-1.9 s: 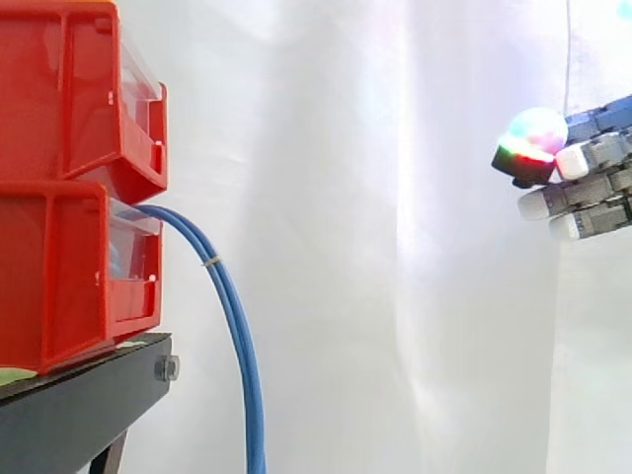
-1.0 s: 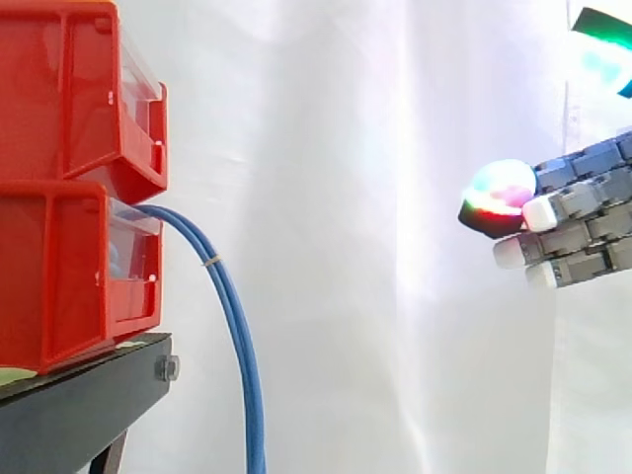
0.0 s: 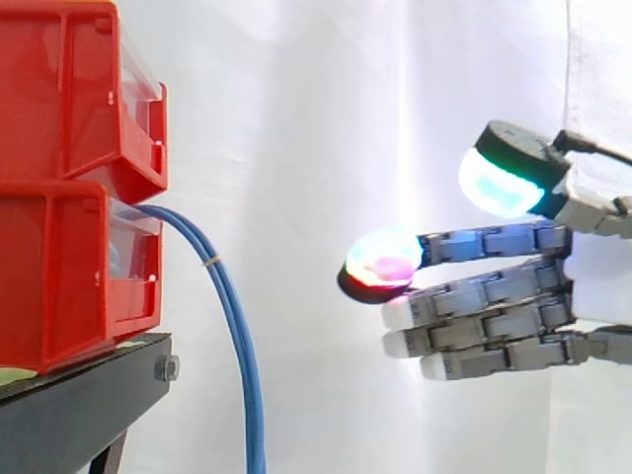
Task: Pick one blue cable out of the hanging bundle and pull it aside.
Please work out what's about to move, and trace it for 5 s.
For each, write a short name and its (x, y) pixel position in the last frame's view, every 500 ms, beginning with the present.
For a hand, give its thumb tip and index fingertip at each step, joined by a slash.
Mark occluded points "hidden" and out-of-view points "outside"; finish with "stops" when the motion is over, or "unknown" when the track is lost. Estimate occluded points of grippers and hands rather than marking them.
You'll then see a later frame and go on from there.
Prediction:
blue cable: (234, 306) (234, 306) (234, 306) (234, 306) (243, 308) (248, 307) (260, 305) (261, 303) (264, 301) (289, 284) (290, 281)
blue cable: (229, 308) (229, 308) (229, 308) (229, 308) (238, 310) (243, 309) (255, 307) (256, 304) (259, 302) (278, 288) (268, 284)
blue cable: (237, 305) (237, 305) (237, 305) (237, 305) (245, 307) (250, 307) (263, 305) (264, 303) (266, 301) (287, 286) (287, 284)
five-fingered robot hand: (486, 188)/(375, 262) (428, 248)/(318, 310) (369, 296)/(258, 352) (331, 327)/(213, 383) (323, 339)/(218, 385) (303, 295)/(210, 346) (285, 263)/(210, 316) (276, 280)/(208, 302) (273, 257)/(210, 299) (278, 226)/(233, 279) (287, 220)/(237, 270)

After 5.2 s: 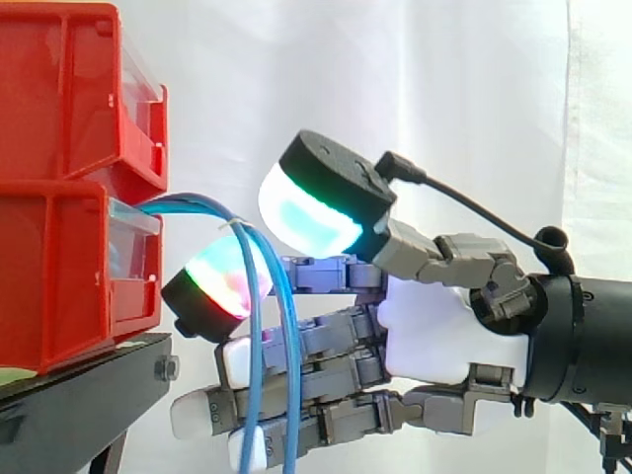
blue cable: (282, 286) (282, 288) (278, 288) (280, 286) (280, 286) (285, 282) (290, 277) (308, 269) (317, 264) (340, 249) (341, 236)
blue cable: (254, 288) (253, 290) (247, 291) (253, 291) (254, 291) (258, 288) (263, 285) (279, 274) (289, 265) (317, 252) (317, 240)
blue cable: (279, 288) (280, 290) (270, 294) (276, 288) (278, 289) (284, 286) (290, 282) (304, 274) (307, 266) (347, 253) (348, 240)
five-fingered robot hand: (290, 219)/(231, 274) (277, 226)/(229, 273) (280, 257)/(223, 273) (278, 221)/(226, 271) (275, 227)/(227, 270) (274, 219)/(228, 263) (274, 212)/(229, 256) (289, 210)/(243, 252) (313, 230)/(249, 245) (318, 198)/(267, 228) (322, 178)/(270, 214)

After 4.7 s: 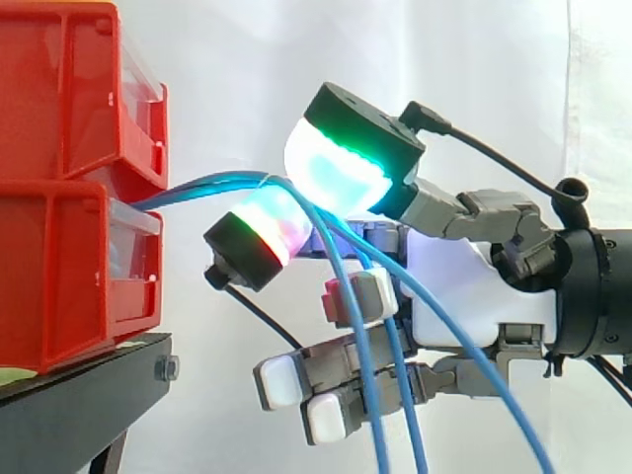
blue cable: (351, 242) (334, 233) (320, 228) (318, 238) (325, 242) (329, 241) (328, 239) (347, 241) (359, 242) (355, 242) (375, 230)
blue cable: (331, 247) (307, 236) (292, 231) (302, 244) (304, 245) (308, 243) (312, 246) (332, 246) (346, 247) (342, 248) (360, 236)
blue cable: (366, 248) (336, 234) (312, 228) (314, 244) (315, 246) (320, 244) (320, 245) (339, 248) (353, 249) (349, 248) (367, 237)
five-fingered robot hand: (318, 180)/(275, 220) (325, 176)/(266, 209) (325, 172)/(259, 204) (313, 177)/(265, 219) (327, 197)/(266, 226) (335, 201)/(269, 225) (325, 192)/(273, 229) (349, 204)/(291, 238) (368, 210)/(306, 246) (369, 197)/(309, 250) (370, 195)/(323, 237)

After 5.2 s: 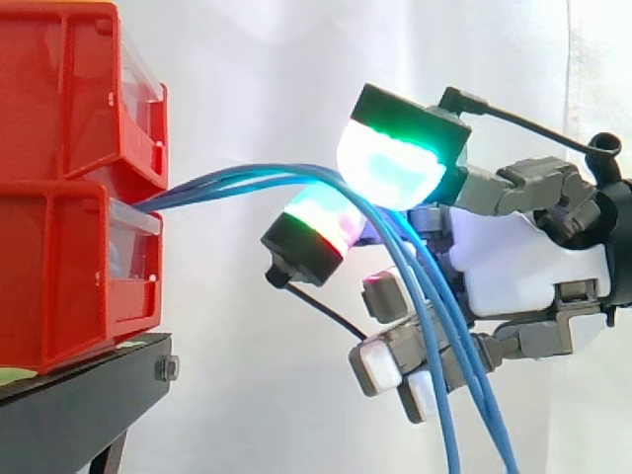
blue cable: (385, 209) (390, 213) (389, 213) (392, 228) (394, 242) (401, 210) (405, 218) (399, 224) (391, 220) (377, 211) (382, 216)
blue cable: (370, 213) (363, 217) (362, 217) (314, 261) (265, 304) (252, 294) (263, 299) (258, 300) (248, 300) (230, 300) (226, 301)
blue cable: (379, 217) (393, 217) (397, 218) (397, 232) (397, 245) (406, 215) (408, 221) (402, 233) (363, 255) (265, 293) (229, 308)
five-fingered robot hand: (375, 174)/(330, 213) (379, 172)/(328, 212) (377, 174)/(328, 213) (387, 192)/(339, 237) (397, 209)/(351, 261) (440, 199)/(360, 223) (403, 166)/(367, 235) (415, 205)/(367, 247) (431, 214)/(364, 246) (421, 193)/(355, 242) (416, 199)/(357, 239)

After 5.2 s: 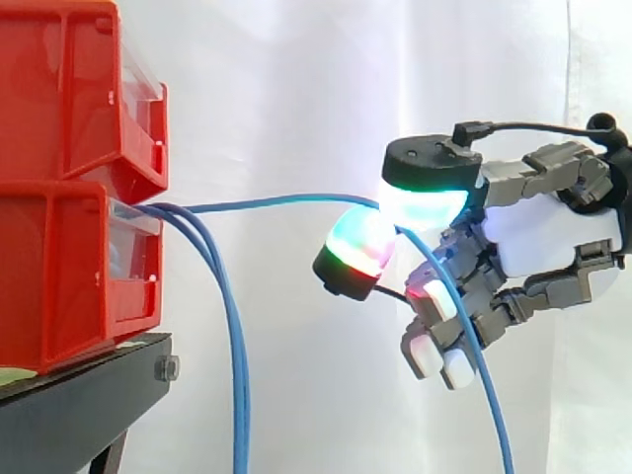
blue cable: (389, 221) (394, 218) (399, 223) (405, 224) (412, 222) (419, 220) (423, 221) stops
five-fingered robot hand: (415, 209)/(361, 237) (405, 182)/(364, 241) (405, 193)/(367, 243) (408, 199)/(374, 245) (417, 198)/(387, 245) (426, 198)/(400, 246) (430, 199)/(405, 248) (432, 202)/(406, 250) stops

